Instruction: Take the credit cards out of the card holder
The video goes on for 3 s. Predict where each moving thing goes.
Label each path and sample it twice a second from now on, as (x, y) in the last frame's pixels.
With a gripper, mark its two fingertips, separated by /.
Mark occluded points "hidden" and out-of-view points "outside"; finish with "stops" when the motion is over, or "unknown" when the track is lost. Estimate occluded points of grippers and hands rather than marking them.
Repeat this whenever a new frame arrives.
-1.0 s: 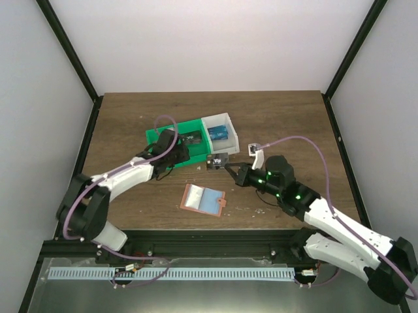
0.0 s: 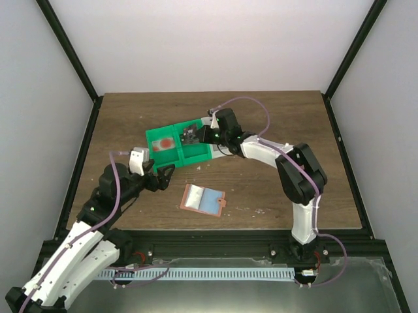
robot's left gripper: (155, 161)/(175, 166) (155, 160)/(174, 167) (155, 160)/(175, 167) (150, 159)/(170, 162) (142, 150)/(164, 152) (143, 145)/(165, 148) (146, 148)/(167, 151)
robot's right gripper: (197, 133)/(197, 133) (193, 133)/(193, 133) (191, 128)/(195, 128) (191, 122)/(204, 124) (212, 142)/(232, 142) (236, 152)/(255, 152) (239, 159)/(257, 160)

